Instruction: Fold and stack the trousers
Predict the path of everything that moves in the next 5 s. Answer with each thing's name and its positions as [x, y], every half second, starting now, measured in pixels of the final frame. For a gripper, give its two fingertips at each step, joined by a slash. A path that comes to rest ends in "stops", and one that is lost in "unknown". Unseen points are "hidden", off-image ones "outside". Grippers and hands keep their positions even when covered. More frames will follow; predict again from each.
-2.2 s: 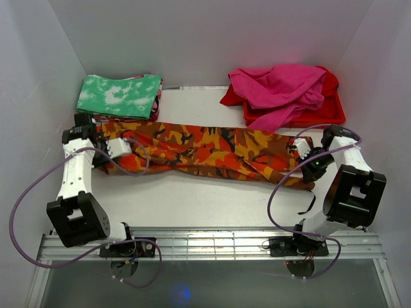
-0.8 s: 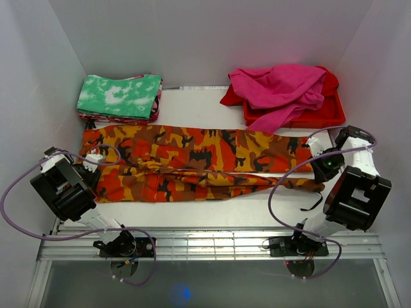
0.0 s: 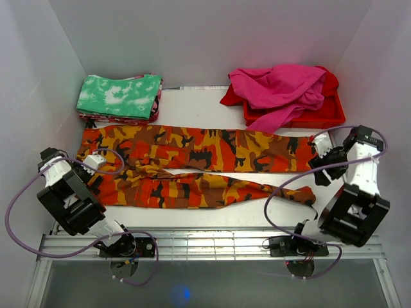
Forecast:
orange camouflage trousers: [186, 166] [186, 166] [186, 164] [190, 166] [189, 166] [189, 166] [189, 166] [189, 166] [199, 173] stops
robot's left gripper: [79, 184]/[93, 196] [92, 183]/[106, 193] [95, 187]/[107, 195] [93, 186]/[106, 194] [93, 186]/[107, 194] [95, 184]/[109, 192] [100, 187]/[111, 193] [99, 186]/[106, 190] [99, 187]/[104, 189] [101, 187]/[114, 197] [103, 178]/[117, 186]
robot's right gripper: [316, 184]/[327, 174] [306, 218]/[314, 204] [313, 175]/[313, 175] [300, 168]/[310, 168] [300, 191]/[310, 177] [301, 189]/[303, 183] [307, 173]/[308, 172] [308, 162]/[308, 161] [319, 203]/[319, 203] [313, 187]/[322, 180] [312, 193]/[319, 185]

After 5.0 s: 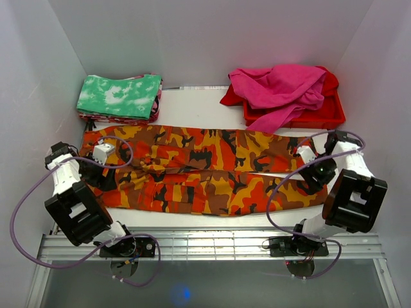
orange camouflage trousers: [198, 171] [198, 171] [189, 166] [191, 166] [191, 166] [191, 166] [191, 166] [192, 167] stops
robot's left gripper: [103, 178]/[117, 186] [113, 180]/[126, 189] [113, 175]/[125, 184] [114, 177]/[126, 184] [113, 176]/[126, 184] [111, 189]/[124, 197] [111, 186]/[124, 194] [110, 187]/[123, 194] [109, 189]/[122, 198] [132, 168]/[142, 180] [179, 162]/[185, 176]
robot's right gripper: [312, 193]/[319, 186] [311, 213]/[317, 201] [302, 174]/[302, 173] [303, 171]/[311, 156] [298, 185]/[298, 184] [326, 212]/[326, 212] [305, 181]/[306, 180] [309, 189]/[309, 189] [326, 199]/[328, 196] [316, 191]/[323, 185] [320, 181]/[331, 177]

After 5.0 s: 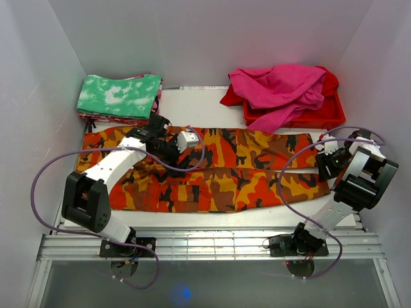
orange camouflage trousers: [194, 169] [193, 169] [193, 169] [193, 169] [193, 171] [192, 172] [191, 172] [190, 170] [187, 167] stops
robot's left gripper: [179, 162]/[185, 176] [196, 167]/[202, 180] [203, 168]/[204, 171] [203, 172]/[203, 172] [193, 179]/[193, 179] [187, 179]/[187, 179] [191, 170]/[191, 170] [190, 174]/[190, 174] [189, 158]/[189, 158] [180, 151]/[188, 156] [182, 156]/[194, 165]
robot's right gripper: [320, 181]/[331, 177] [321, 178]/[324, 177] [315, 177]/[315, 177] [324, 171]/[324, 170] [329, 179]/[329, 179] [325, 166]/[325, 166] [321, 165]/[321, 165] [321, 173]/[321, 173] [298, 159]/[298, 159] [312, 164]/[327, 159] [297, 185]/[305, 181]

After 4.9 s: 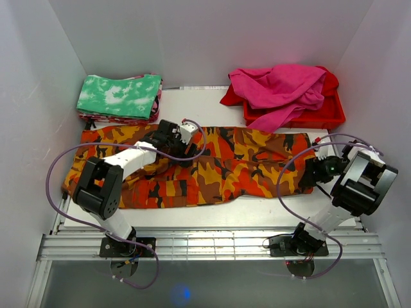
orange camouflage trousers: [185, 166] [189, 167] [195, 170] [200, 170] [201, 170] [207, 179] stops
robot's left gripper: [180, 156]/[192, 164] [183, 170]/[191, 180] [179, 189]/[184, 200] [142, 163]/[154, 170] [120, 175]/[133, 178] [116, 191]/[129, 195] [117, 175]/[130, 180] [111, 147]/[122, 150] [114, 157]/[122, 158] [112, 168]/[121, 168] [111, 168]/[121, 168]
robot's right gripper: [299, 185]/[310, 180] [307, 186]/[307, 186] [325, 204]/[328, 204] [307, 162]/[320, 155] [292, 162]/[299, 158] [310, 174]/[316, 170] [302, 166]/[311, 160] [303, 157]/[311, 153] [304, 157]/[310, 153] [302, 196]/[305, 192] [307, 184]/[315, 177]

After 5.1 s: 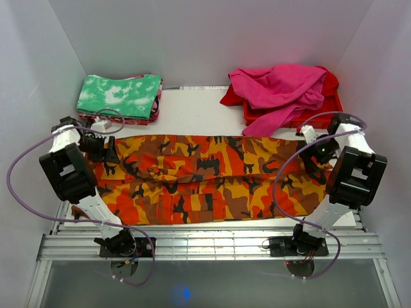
orange camouflage trousers: [205, 180] [205, 180] [205, 180] [205, 180] [207, 178] [207, 183] [208, 182] [209, 171] [208, 162] [203, 172] [205, 176]
robot's left gripper: [107, 161]/[120, 162] [94, 127]/[109, 130] [95, 134]/[106, 138] [100, 141]/[108, 147] [109, 141]/[109, 141] [91, 135]/[91, 135] [101, 190]/[101, 190] [106, 172]/[106, 172] [92, 127]/[92, 127] [85, 175]/[85, 175] [91, 186]/[94, 187]
robot's right gripper: [307, 172]/[317, 162] [309, 140]/[318, 133] [309, 145]/[311, 143] [309, 145]/[309, 144] [310, 140]/[311, 140] [335, 139]/[335, 139] [319, 200]/[320, 200] [322, 167]/[322, 167] [331, 144]/[332, 144] [324, 187]/[324, 187] [325, 186]/[326, 186]

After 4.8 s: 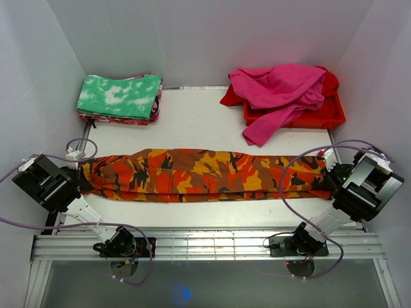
robot's left gripper: [92, 188]/[92, 188] [68, 167]/[85, 174] [88, 153]/[104, 160] [106, 166]/[119, 173] [130, 165]/[139, 176] [138, 174]/[147, 183] [139, 176]/[148, 183] [139, 176]/[149, 183] [140, 177]/[146, 181] [138, 178]/[144, 183] [130, 179]/[136, 188]
robot's right gripper: [324, 189]/[324, 188] [330, 186]/[339, 176] [310, 168]/[315, 159] [306, 187]/[309, 182] [326, 176]/[334, 165] [328, 185]/[331, 180] [330, 184]/[332, 179] [330, 158]/[330, 158] [330, 155]/[330, 154] [339, 163]/[349, 145] [330, 153]/[336, 146]

